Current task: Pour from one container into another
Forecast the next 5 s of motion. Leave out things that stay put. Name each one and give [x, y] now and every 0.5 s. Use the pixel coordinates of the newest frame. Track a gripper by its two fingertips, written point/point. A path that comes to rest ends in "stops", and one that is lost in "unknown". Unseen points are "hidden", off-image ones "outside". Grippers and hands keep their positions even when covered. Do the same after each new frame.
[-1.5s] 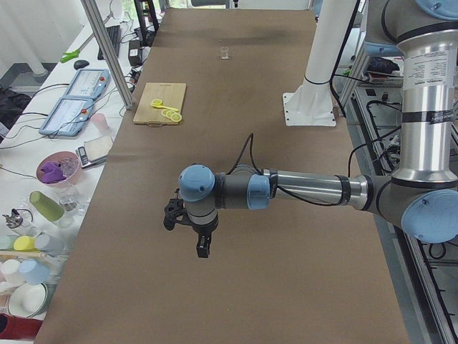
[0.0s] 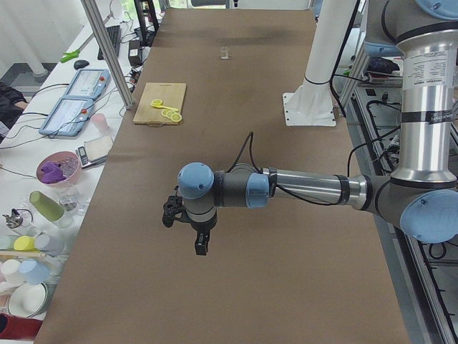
robot's left gripper: [205, 250]/[210, 224] [204, 249]/[209, 223] [195, 238]/[202, 212] [176, 210]/[187, 187] [166, 181]/[177, 159] [158, 147]/[166, 126] [156, 127]/[164, 108] [155, 119]/[164, 103] [166, 128]/[174, 112] [180, 139]/[187, 124] [195, 147]/[200, 131]

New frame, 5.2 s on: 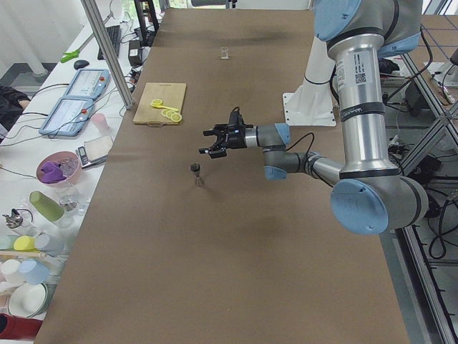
robot's left gripper: [199, 150]/[203, 134] [210, 156]/[212, 139] [214, 159]/[213, 142] [214, 164]/[212, 147] [215, 163]/[212, 146] [212, 163]/[210, 147] [207, 169]/[204, 153] [205, 175]/[201, 160] [202, 178]/[197, 163] [197, 181]/[192, 166] [196, 183]/[191, 168]
robot's right gripper: [234, 9]/[230, 3] [233, 12]/[226, 7] [230, 20]/[220, 16] [229, 26]/[218, 23] [229, 30]/[218, 27] [231, 32]/[219, 30] [229, 35]/[218, 32] [230, 41]/[219, 39] [233, 48]/[222, 46] stops

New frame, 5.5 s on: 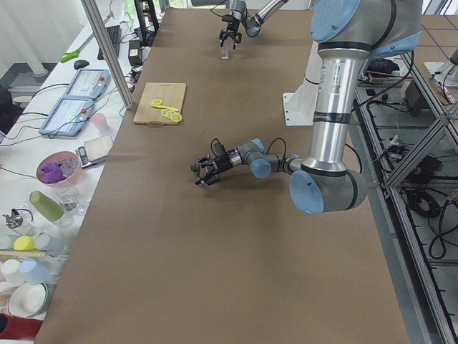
steel jigger: [197, 175] [197, 174] [197, 173] [196, 164] [196, 152] [197, 139] [198, 126] [198, 113] [198, 100] [201, 94] [206, 91]
small clear glass cup: [225, 53] [225, 53] [225, 53] [225, 53] [225, 53] [226, 53] [226, 53] [223, 51] [220, 49] [215, 48] [213, 47]
robot's left gripper: [196, 183]/[191, 171] [194, 181]/[192, 175] [193, 178]/[192, 174] [192, 170]/[191, 167] [192, 159]/[192, 156] [194, 145]/[193, 142] [193, 130]/[193, 128] [194, 115]/[195, 113] [193, 103]/[196, 102] [197, 97]/[200, 96] [203, 91]/[206, 91]
robot's right gripper: [234, 50]/[222, 48] [232, 52]/[221, 49] [231, 55]/[220, 52] [231, 56]/[220, 54] [230, 57]/[221, 55] [228, 58]/[222, 56] [228, 57]/[222, 56] [228, 56]/[222, 55] [223, 55]/[216, 53] [219, 54]/[213, 52] [217, 53]/[210, 51]

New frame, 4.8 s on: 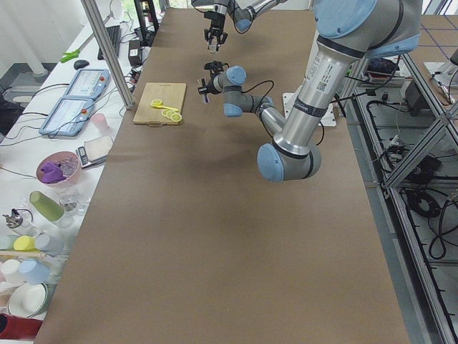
steel jigger: [204, 91] [209, 90] [214, 88] hidden hidden hidden hidden hidden hidden hidden hidden
small clear glass cup: [213, 47] [215, 48] [217, 50] [220, 51] [223, 53] [225, 54] [226, 55] [228, 56] [230, 56] stops
robot's left gripper: [201, 94]/[204, 93] [207, 90]/[210, 90] [212, 90]/[215, 90] [211, 85]/[215, 85] [215, 82]/[218, 81] [221, 80]/[225, 80] [226, 79]/[229, 79] stops
robot's right gripper: [216, 52]/[209, 51] [219, 53]/[212, 52] [221, 56]/[214, 54] [223, 59]/[216, 57] [226, 60]/[219, 59] [227, 62]/[219, 60] [230, 62]/[222, 61] [234, 63]/[226, 62] [235, 62]/[227, 61] [237, 62]/[229, 62] [239, 63]/[231, 62]

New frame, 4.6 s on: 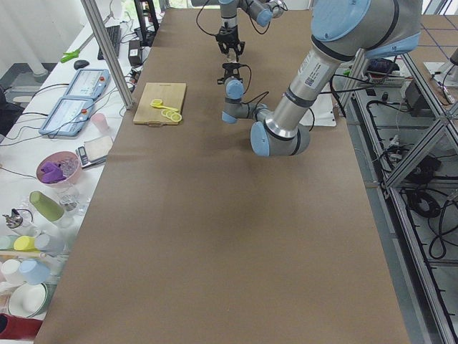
small clear glass cup: [232, 57] [232, 57] [233, 57] [233, 57] [232, 57] [231, 57] [230, 56] [230, 55] [230, 53] [229, 50] [228, 44]
robot's right gripper: [237, 63]/[229, 62] [239, 63]/[231, 62] [239, 62]/[231, 61] [238, 61]/[230, 60] [236, 62]/[228, 61] [235, 62]/[227, 61] [236, 61]/[227, 60] [234, 62]/[226, 61] [233, 64]/[225, 63] [235, 55]/[227, 54] [235, 49]/[227, 47]

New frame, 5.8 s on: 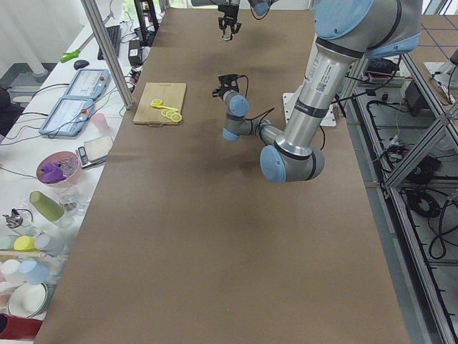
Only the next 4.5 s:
steel jigger: hidden hidden [206, 110] [205, 115] [204, 126] [204, 137] [202, 145] [200, 148] [199, 149] [198, 151]
small clear glass cup: [227, 34] [229, 34] [231, 34] [230, 35] [227, 37] [223, 42] [224, 48] stops
robot's left gripper: [220, 88]/[224, 88] [216, 93]/[219, 92] [208, 106]/[211, 104] [198, 119]/[200, 116] [197, 132]/[198, 129] [199, 142]/[200, 139] [197, 150]/[197, 147] [196, 153]/[196, 149] [194, 154]/[194, 151] [194, 156]/[194, 153]
robot's right gripper: [231, 41]/[224, 39] [230, 39]/[223, 36] [232, 39]/[227, 37] [236, 40]/[230, 37] [231, 41]/[226, 39] [225, 47]/[220, 44] [225, 51]/[220, 49] stops

